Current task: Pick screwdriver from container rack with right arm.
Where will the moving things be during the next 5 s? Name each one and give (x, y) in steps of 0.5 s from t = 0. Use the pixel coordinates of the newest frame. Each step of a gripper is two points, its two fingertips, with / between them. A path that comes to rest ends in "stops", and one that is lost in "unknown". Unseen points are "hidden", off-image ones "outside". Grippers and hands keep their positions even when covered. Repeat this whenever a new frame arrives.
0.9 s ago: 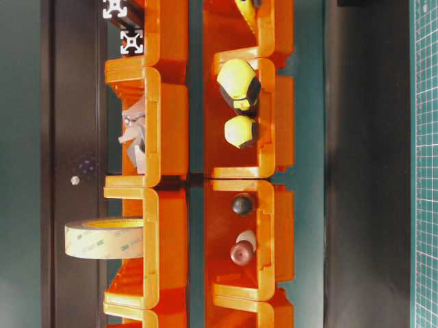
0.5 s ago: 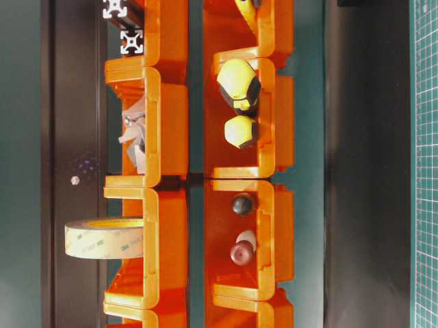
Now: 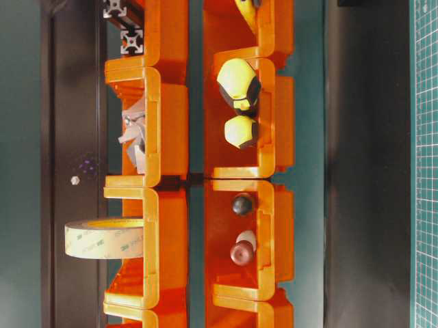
large yellow and black screwdriver: (240, 89) (240, 89) (240, 89) (240, 89) (239, 89) (237, 90) (235, 91) (218, 73) (198, 49) (178, 25) (146, 19)
black two-finger gripper: (49, 15)/(59, 8) (159, 79)/(165, 65) (142, 42)/(150, 31) (160, 65)/(206, 54) (180, 85)/(255, 76) (196, 89)/(255, 84) (213, 93)/(255, 91) outside outside outside outside

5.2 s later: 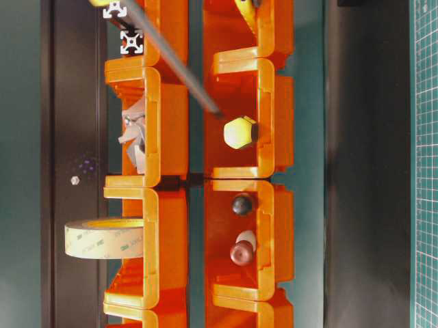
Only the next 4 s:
large yellow and black screwdriver: (133, 16) (354, 80) (405, 149) (419, 176) (428, 190) (432, 217) (435, 234) stops
black two-finger gripper: outside outside (366, 138)/(430, 113) (392, 171)/(437, 152) (397, 170)/(426, 154) (381, 151)/(396, 135) (371, 139)/(377, 124) outside outside

